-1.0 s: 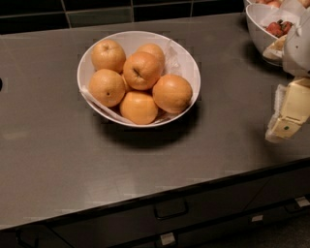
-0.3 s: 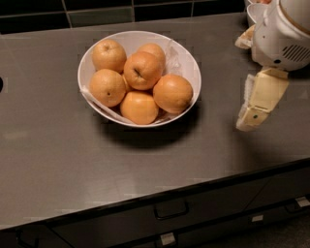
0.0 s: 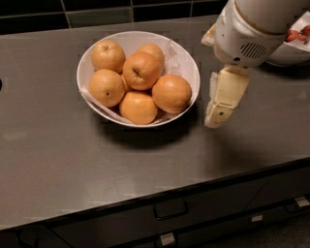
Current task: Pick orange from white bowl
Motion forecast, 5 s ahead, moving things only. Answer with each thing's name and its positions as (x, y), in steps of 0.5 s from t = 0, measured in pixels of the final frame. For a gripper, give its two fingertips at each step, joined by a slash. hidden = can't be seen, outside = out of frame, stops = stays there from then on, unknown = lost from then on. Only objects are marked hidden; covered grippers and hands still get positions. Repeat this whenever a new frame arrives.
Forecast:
robot gripper: (212, 125)/(203, 41) (185, 127)/(179, 43) (184, 126)/(185, 45) (181, 126)/(199, 58) (176, 123)/(197, 61) (171, 117)/(189, 66) (165, 114)/(180, 68) (163, 115)/(179, 72) (162, 117)/(178, 76) (164, 113)/(178, 78) (165, 111)/(178, 79)

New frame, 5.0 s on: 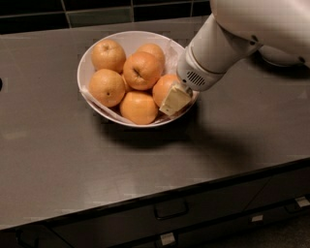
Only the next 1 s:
orange: (172, 93) (175, 90) (178, 85)
robot gripper: (165, 111)/(178, 79) (167, 109)/(181, 75) (171, 107)/(185, 68)

